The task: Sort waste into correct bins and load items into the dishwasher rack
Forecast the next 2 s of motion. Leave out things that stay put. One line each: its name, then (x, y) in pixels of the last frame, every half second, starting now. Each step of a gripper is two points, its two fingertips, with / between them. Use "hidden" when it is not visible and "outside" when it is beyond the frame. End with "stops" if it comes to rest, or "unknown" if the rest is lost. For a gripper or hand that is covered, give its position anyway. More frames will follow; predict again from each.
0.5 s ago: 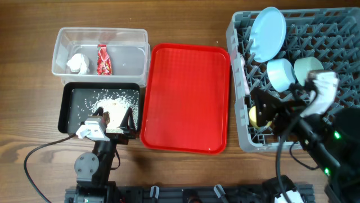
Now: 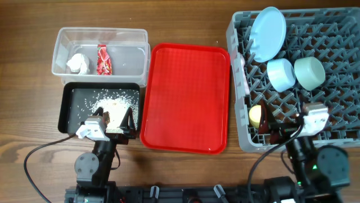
robot's right gripper: (264, 101)/(299, 96) (252, 105)/(283, 101) stops

